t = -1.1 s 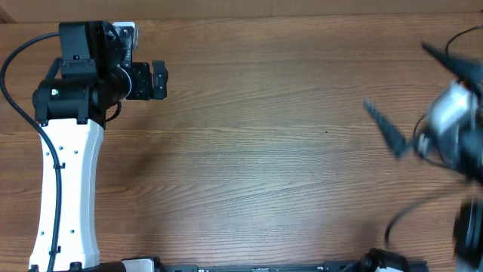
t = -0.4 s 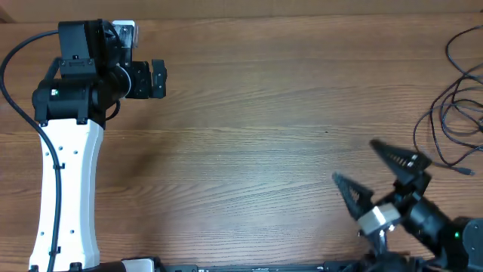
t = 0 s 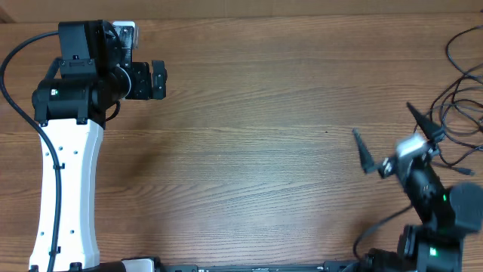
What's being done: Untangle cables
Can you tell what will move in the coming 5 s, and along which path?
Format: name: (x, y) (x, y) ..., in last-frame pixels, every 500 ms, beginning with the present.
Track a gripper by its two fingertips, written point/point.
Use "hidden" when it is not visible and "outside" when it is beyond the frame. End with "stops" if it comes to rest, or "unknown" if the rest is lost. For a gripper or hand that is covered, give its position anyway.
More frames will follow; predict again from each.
robot's right gripper: (358, 126)/(406, 102) (371, 102)/(416, 93) (377, 126)/(429, 118) (387, 159)/(439, 163) (392, 141)/(441, 148) (380, 149)/(423, 157) (375, 152)/(415, 160) (375, 152)/(415, 160) (367, 149)/(409, 153) (342, 154)/(383, 148) (340, 154)/(381, 148)

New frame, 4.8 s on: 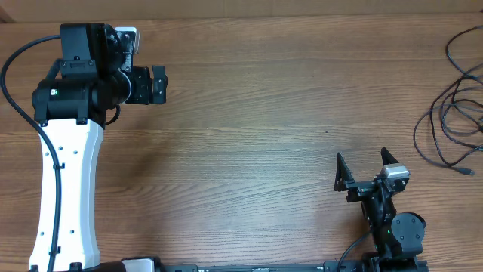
robot's left gripper: (122, 80)/(165, 80) (121, 77)/(164, 77) (126, 43)/(169, 47) (149, 37)/(197, 67) (153, 135)/(196, 155) (146, 154)/(187, 165) (125, 159)/(167, 159) (114, 165)/(155, 155) stops

